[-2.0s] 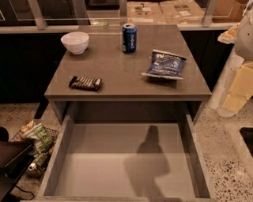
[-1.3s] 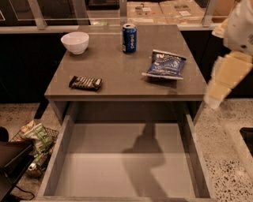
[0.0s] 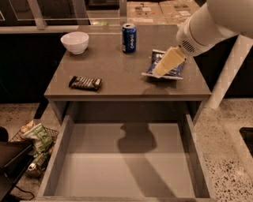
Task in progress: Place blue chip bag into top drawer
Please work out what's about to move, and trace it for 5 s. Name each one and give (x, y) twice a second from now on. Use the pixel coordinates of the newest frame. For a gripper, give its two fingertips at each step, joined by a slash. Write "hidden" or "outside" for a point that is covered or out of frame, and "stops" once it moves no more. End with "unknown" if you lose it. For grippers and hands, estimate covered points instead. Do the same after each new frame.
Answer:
robot gripper with yellow fingers: (156, 75)/(179, 27) (151, 70)/(176, 25) (148, 69)/(172, 24) (143, 64)/(167, 24) (143, 61)/(168, 25) (148, 61)/(173, 29) (156, 64)/(181, 34) (156, 72)/(180, 42) (156, 77)/(179, 50) (155, 77)/(177, 55) (157, 75)/(172, 60)

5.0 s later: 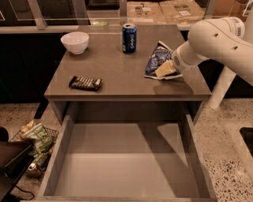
blue chip bag: (164, 62) (166, 61) (169, 60) (175, 60) (184, 63) (192, 73) (197, 98) (189, 121) (173, 129) (157, 137) (152, 140)
robot gripper with yellow fingers: (157, 75)/(172, 60) (161, 72)/(166, 67) (166, 71)/(170, 67) (174, 71)/(178, 67) (185, 73)/(188, 68) (195, 83)/(198, 77) (202, 108)/(206, 102) (194, 131)/(198, 125) (178, 138)/(181, 132) (162, 145)/(164, 139) (156, 148)/(159, 142)

